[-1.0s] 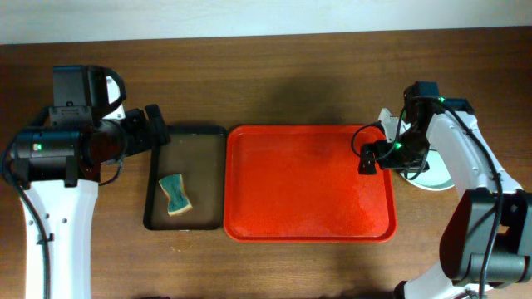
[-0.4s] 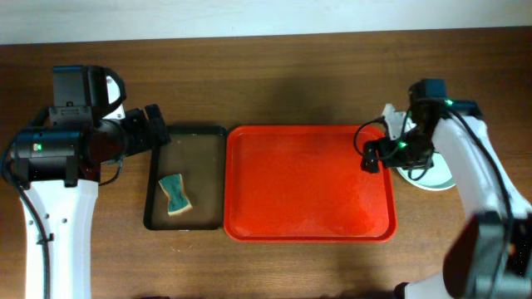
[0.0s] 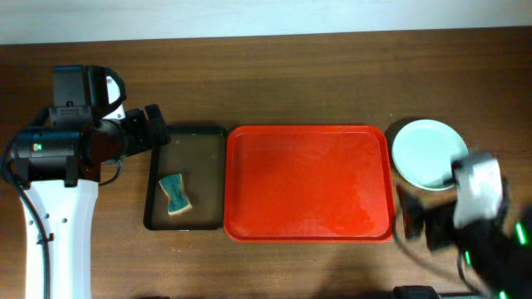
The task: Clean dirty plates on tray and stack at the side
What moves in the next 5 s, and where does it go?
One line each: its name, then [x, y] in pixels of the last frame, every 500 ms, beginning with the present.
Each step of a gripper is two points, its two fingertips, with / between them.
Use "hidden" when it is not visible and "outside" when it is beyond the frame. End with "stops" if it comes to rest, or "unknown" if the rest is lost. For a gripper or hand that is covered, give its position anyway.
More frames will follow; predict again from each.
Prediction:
robot's left gripper: [116, 140]/[163, 125] [116, 140]/[163, 125] [116, 140]/[163, 125] [116, 140]/[163, 125] [116, 140]/[163, 125] [100, 146]/[152, 130] [85, 189]/[142, 183] [115, 178]/[169, 193] [141, 191]/[181, 187] stops
robot's right gripper: [399, 186]/[456, 168] [389, 219]/[454, 190] [373, 176]/[418, 171] [367, 183]/[410, 178] stops

